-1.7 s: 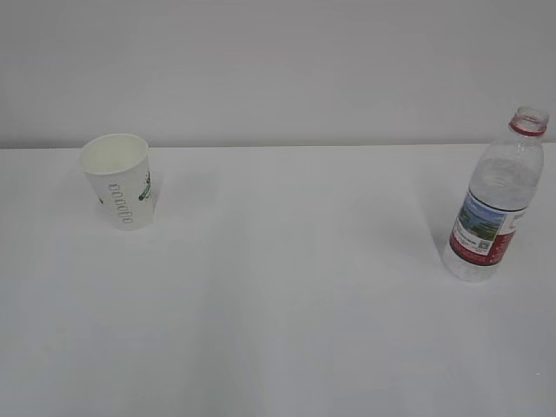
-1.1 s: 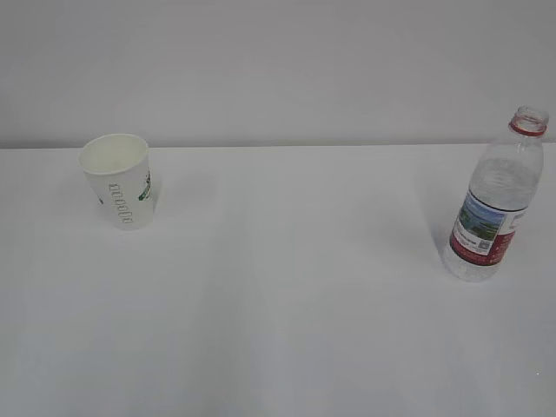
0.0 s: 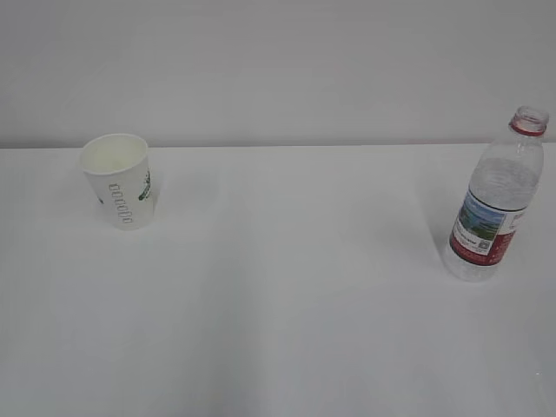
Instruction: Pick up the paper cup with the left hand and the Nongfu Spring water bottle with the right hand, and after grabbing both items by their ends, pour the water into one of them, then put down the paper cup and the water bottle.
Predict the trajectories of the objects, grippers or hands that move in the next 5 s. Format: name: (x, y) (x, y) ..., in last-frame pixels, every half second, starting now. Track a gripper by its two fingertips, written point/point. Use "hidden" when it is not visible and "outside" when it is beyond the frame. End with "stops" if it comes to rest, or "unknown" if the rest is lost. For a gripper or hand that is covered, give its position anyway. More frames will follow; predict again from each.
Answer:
robot's left gripper: outside outside outside outside outside outside outside outside/(21, 138) outside/(37, 152) (52, 176)/(87, 180) (54, 199)/(88, 204)
robot's right gripper: outside outside outside outside outside outside outside outside outside outside (552, 190)/outside

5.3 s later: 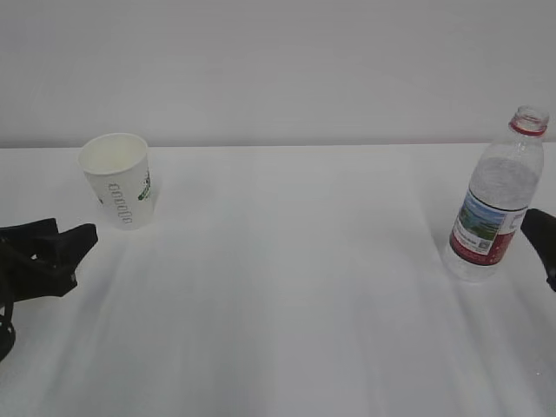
robot's left gripper: (56, 229)/(89, 233) (60, 248)/(92, 252) (63, 249)/(95, 253) (75, 252)/(106, 259) stops
robot's right gripper: (534, 220)/outside (519, 247)/outside (500, 276)/(548, 276) (508, 255)/outside (478, 258)/(532, 258) (467, 241)/(519, 241) (460, 226)/(510, 225) (455, 211)/(504, 211) (457, 214)/(498, 214) (459, 215)/(491, 214) (458, 215)/(489, 213)

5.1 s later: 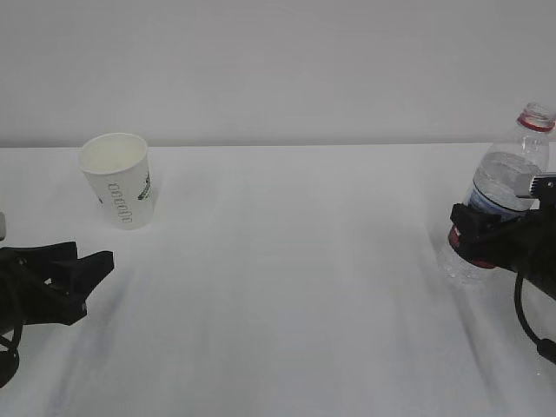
clear water bottle with red label: (498, 196) (508, 187) (520, 174) (533, 159) stops
robot's left gripper: (76, 252)/(106, 260) (76, 252)/(106, 260) (76, 252)/(106, 260) (75, 252)/(105, 259) (78, 232)/(105, 237) (56, 213)/(101, 216) (70, 216)/(114, 218) (82, 210)/(129, 212) (95, 206)/(140, 207) (101, 203)/(145, 205) (104, 193)/(148, 195)
robot's right gripper: (459, 214)/(490, 213) (467, 207)/(499, 204) (480, 195)/(514, 191) (496, 185)/(532, 178) stops

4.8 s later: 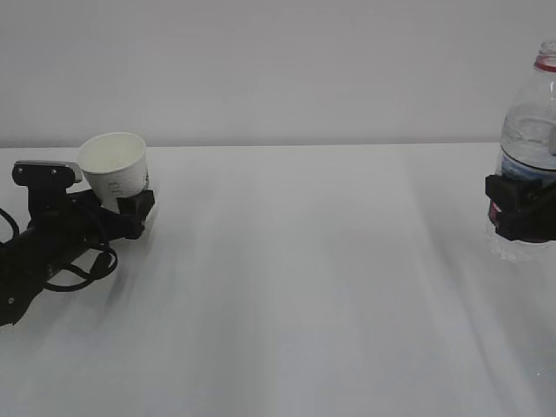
white paper cup: (117, 180) (117, 179) (116, 178) (130, 176) (151, 180) (199, 191) (248, 202) (298, 214) (331, 239) (360, 263) (380, 278)
clear water bottle with red label: (533, 155) (533, 155) (533, 155) (533, 155) (533, 155) (534, 154) (537, 152) (539, 150) (549, 149) (554, 147) hidden
robot's left gripper: (104, 195)/(147, 197) (103, 193)/(145, 194) (107, 193)/(140, 194) (121, 190)/(152, 194) (144, 193)/(172, 199) (181, 210)/(204, 222) (238, 223)/(259, 239) (294, 224)/(313, 243) (329, 244)/(347, 269) (350, 270)/(367, 300) (367, 285)/(385, 319)
robot's right gripper: (495, 184)/(530, 174) (495, 184)/(530, 174) (495, 184)/(530, 174) (495, 184)/(530, 174) (495, 184)/(530, 174) (495, 184)/(530, 174) (495, 184)/(530, 174) (499, 180)/(535, 171) (520, 174)/outside outside outside

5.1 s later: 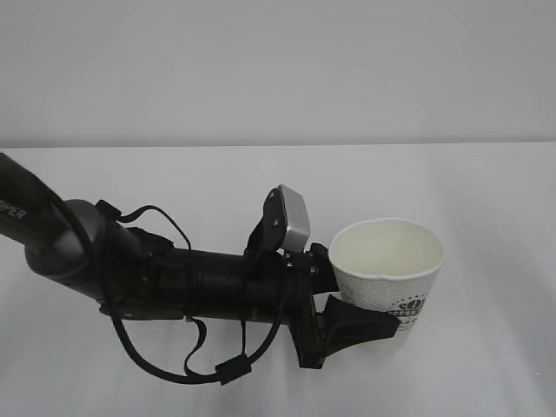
white paper cup: (385, 281) (397, 285) (405, 293) (416, 303) (418, 304) (419, 305) (419, 305) (420, 306) (425, 310) (429, 314) (432, 316)
clear water bottle with red label: hidden hidden hidden (554, 156) (554, 161) (554, 167) (554, 172) (554, 177) (554, 183) (554, 190) (554, 195)
robot's left gripper: (374, 286)/(391, 322) (384, 287)/(399, 325) (388, 294)/(403, 332) (402, 307)/(417, 347) (402, 307)/(418, 347) (403, 308)/(418, 348) (403, 308)/(418, 348) (403, 308)/(418, 348) (414, 319)/(430, 362) stops

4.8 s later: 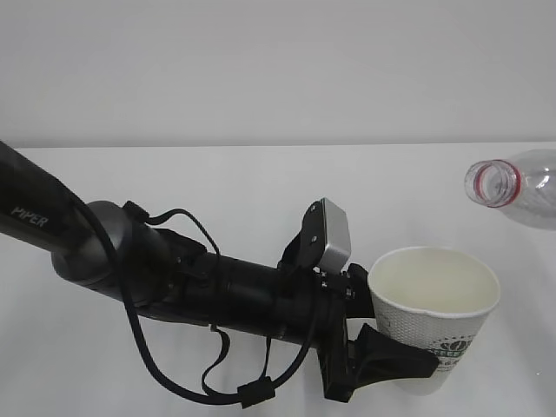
white paper cup: (432, 316) (432, 316) (432, 316) (432, 316) (433, 320) (435, 327) (436, 328) (438, 332) stops
clear water bottle with red label: (554, 194) (554, 197) (554, 201) (554, 201) (554, 201) (554, 202) (554, 206) stops
robot's left gripper: (415, 319)/(430, 361) (415, 319)/(430, 361) (415, 319)/(430, 361) (415, 319)/(430, 361) (416, 320)/(431, 363) (418, 328)/(431, 374) (419, 328)/(432, 374) (422, 333)/(434, 380) stops

